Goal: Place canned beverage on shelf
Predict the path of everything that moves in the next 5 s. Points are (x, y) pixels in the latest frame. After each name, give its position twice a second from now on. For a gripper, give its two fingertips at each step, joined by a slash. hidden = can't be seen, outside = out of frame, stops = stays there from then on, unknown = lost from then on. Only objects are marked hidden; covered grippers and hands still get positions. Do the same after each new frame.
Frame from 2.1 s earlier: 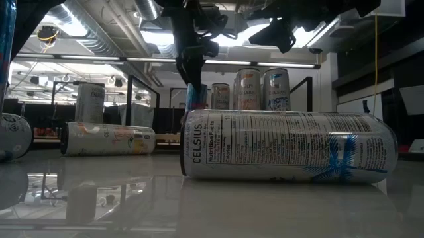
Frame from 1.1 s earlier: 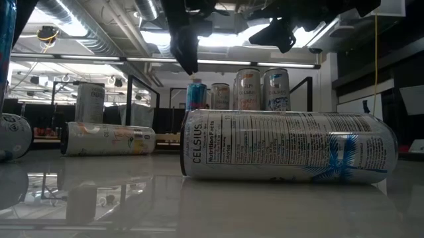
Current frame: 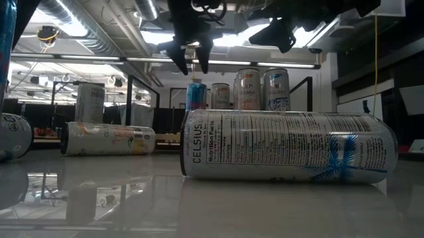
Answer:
robot's left gripper: (189, 75)/(207, 74) (191, 79)/(209, 79) (190, 88)/(208, 89) (192, 90)/(206, 90) (195, 90)/(206, 90) (194, 92)/(202, 92) (192, 92)/(200, 92) (191, 93)/(200, 93) (194, 93)/(202, 93) stops

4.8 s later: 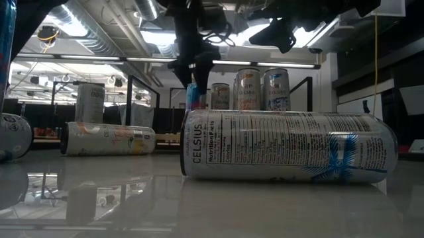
robot's left gripper: (192, 94)/(204, 94) (192, 81)/(204, 80) (179, 53)/(189, 47) (140, 46)/(149, 42) (91, 68)/(104, 69) (89, 80)/(105, 81) (90, 80)/(106, 81) stops

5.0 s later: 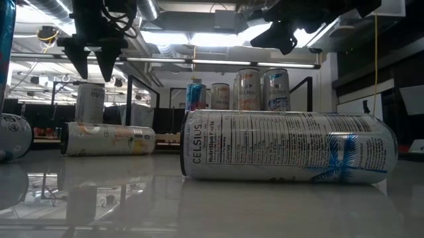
white and orange Celsius can: (89, 116) (89, 116) (87, 116) (89, 115) (104, 73) (144, 51) (184, 48) (198, 87) (202, 105) stops
robot's left gripper: (88, 79)/(108, 82) (80, 86)/(102, 90) (77, 104)/(98, 108) (86, 104)/(101, 107) (98, 68)/(112, 66) (109, 37)/(123, 26) (192, 45)/(202, 27) (201, 88)/(209, 82) (201, 94)/(209, 90) (201, 94)/(210, 89) (187, 78)/(193, 71)
robot's right gripper: (264, 11)/(252, 38) (264, 11)/(252, 38) (264, 11)/(252, 38) (264, 11)/(252, 38) (264, 11)/(252, 38) (264, 11)/(252, 38) (257, 14)/(249, 38) (255, 19)/(249, 41) (255, 19)/(249, 41) (255, 19)/(249, 41) (252, 27)/(247, 48)

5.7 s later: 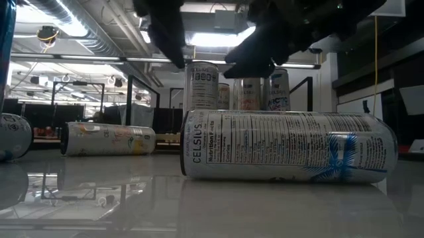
white and orange Celsius can: (201, 108) (202, 108) (203, 108) (204, 108) (205, 108) (207, 109) (210, 109) (211, 109) stops
robot's left gripper: (183, 69)/(182, 48) (183, 82)/(186, 72) (188, 84)/(195, 77) (168, 86)/(170, 78) (179, 80)/(185, 64) (191, 77)/(200, 63) (194, 79)/(203, 70) (184, 77)/(188, 69) (214, 55)/(213, 50) (219, 75)/(217, 70) (217, 85)/(215, 82)
robot's right gripper: (224, 55)/(224, 71) (217, 67)/(218, 82) (224, 55)/(217, 76) (230, 67)/(223, 84) (229, 82)/(228, 89) (228, 75)/(225, 85) (231, 72)/(224, 83) (242, 68)/(234, 79) (261, 53)/(250, 67) stops

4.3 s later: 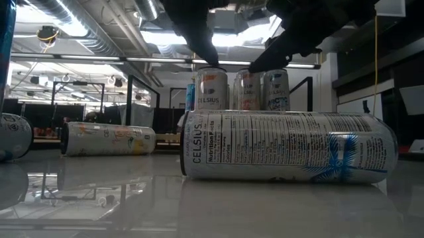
white and orange Celsius can: (211, 109) (211, 109) (214, 103) (217, 98) (219, 95) (218, 95) (217, 97) (219, 109) stops
robot's left gripper: (219, 68)/(217, 61) (217, 84)/(215, 80) (217, 85)/(214, 82) (216, 85)/(215, 82) (223, 60)/(224, 56) (217, 63)/(220, 61) (220, 72)/(223, 70) (220, 85)/(222, 84) stops
robot's right gripper: (261, 52)/(250, 66) (261, 52)/(250, 66) (261, 53)/(250, 66) (261, 53)/(250, 66) (263, 26)/(252, 44) (265, 9)/(253, 29) stops

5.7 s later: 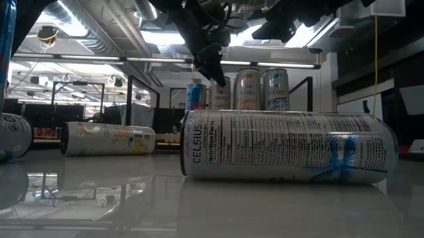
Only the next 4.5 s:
robot's left gripper: (221, 86)/(225, 85) (218, 86)/(223, 87) (221, 65)/(225, 64) (199, 50)/(201, 41) (167, 40)/(170, 22) outside outside outside outside outside

